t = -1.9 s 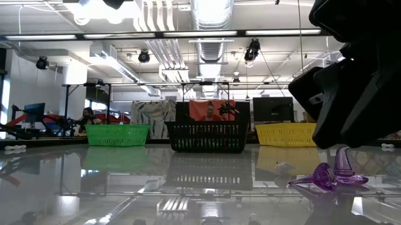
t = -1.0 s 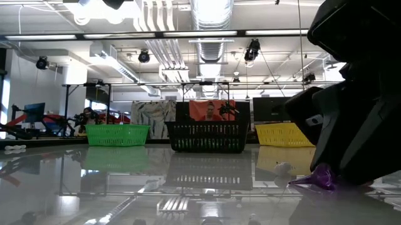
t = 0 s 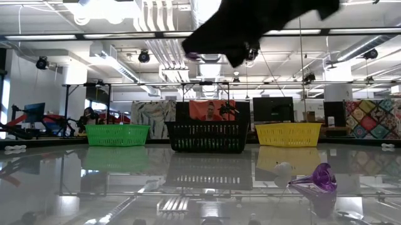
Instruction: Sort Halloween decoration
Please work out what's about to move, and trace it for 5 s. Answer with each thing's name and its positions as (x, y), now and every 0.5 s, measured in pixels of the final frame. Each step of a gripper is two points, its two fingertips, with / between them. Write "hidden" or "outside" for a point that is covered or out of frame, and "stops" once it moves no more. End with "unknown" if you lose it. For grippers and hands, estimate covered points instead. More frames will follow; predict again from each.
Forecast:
translucent purple witch hat: (193, 55) (162, 60) hidden hidden hidden hidden hidden hidden hidden hidden hidden
robot's left gripper: outside outside outside outside outside outside outside (198, 31)/(202, 18) (230, 87)/(242, 82) (263, 140)/(284, 148) (257, 150)/(277, 159)
robot's right gripper: (186, 49)/(186, 49) (159, 53)/(160, 53) (132, 74)/(132, 74) (126, 86)/(128, 87) (137, 85)/(144, 87) (217, 56)/(219, 59) (295, 9)/(288, 20) (368, 4)/(357, 20) outside/(389, 9) outside/(389, 20) outside/(390, 32)

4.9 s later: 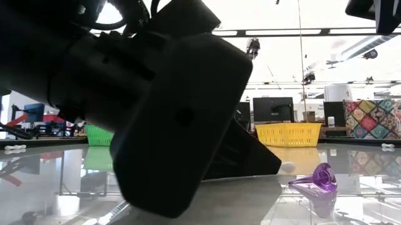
small white skull: (286, 168) (286, 168) (284, 163) (268, 127) hidden hidden hidden hidden hidden hidden hidden
robot's left gripper: (254, 153)/(273, 163) (261, 154)/(282, 165) (271, 167)/(284, 175) (270, 163)/(270, 163) (201, 25)/(201, 25) outside outside outside outside outside outside
robot's right gripper: outside/(389, 31) outside/(390, 32) (399, 20)/(383, 34) (364, 23)/(353, 33) outside outside outside outside outside outside outside

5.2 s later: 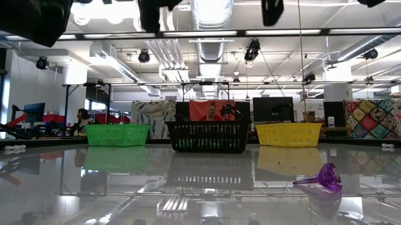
translucent purple witch hat: (322, 179) (322, 179) (322, 179) (322, 179) (322, 179) (322, 179) (322, 179) (322, 179) (322, 179) hidden (318, 154)
robot's left gripper: outside outside (209, 4)/outside (209, 4)/outside (211, 7)/outside outside outside (333, 88)/(372, 83) (313, 152)/(339, 175) (312, 175)/(329, 197) (311, 187)/(312, 187)
robot's right gripper: outside (263, 90)/(264, 90) (276, 107)/(277, 107) (279, 112)/(284, 112) (262, 104)/(269, 107) (274, 66)/(276, 75) outside outside outside outside outside

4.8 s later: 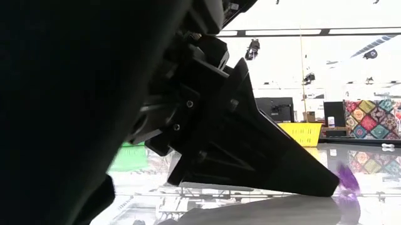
translucent purple witch hat: (342, 179) (282, 116) (222, 53) (143, 72) (125, 102) hidden hidden hidden hidden hidden hidden
robot's left gripper: (312, 188)/(315, 193) (313, 165)/(313, 165) (247, 35)/(247, 35) (135, 75)/(135, 75) (120, 104)/(120, 104) (118, 105)/(121, 106) (132, 57)/(132, 55) (110, 38)/(109, 36) (95, 38)/(93, 36) (88, 48)/(85, 47) (91, 63)/(88, 62)
robot's right gripper: outside outside outside (308, 4)/(301, 14) (259, 60)/(259, 62) (268, 85)/(267, 86) (263, 63)/(260, 66) (295, 41)/(291, 45) (321, 36)/(317, 41) (320, 64)/(317, 67) (318, 76)/(315, 77)

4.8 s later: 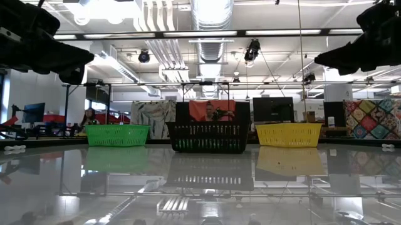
robot's left gripper: (90, 59)/(88, 57) (91, 68)/(89, 67) (91, 73)/(89, 72) (92, 74)/(89, 73) (92, 74)/(89, 73) (92, 75)/(89, 74) (92, 75)/(89, 74) (92, 78)/(89, 77) stops
robot's right gripper: (318, 70)/(315, 72) (317, 77)/(314, 77) (313, 76)/(312, 77) (313, 77)/(311, 76) (310, 74)/(309, 75) (310, 86)/(309, 88) (314, 51)/(311, 54) stops

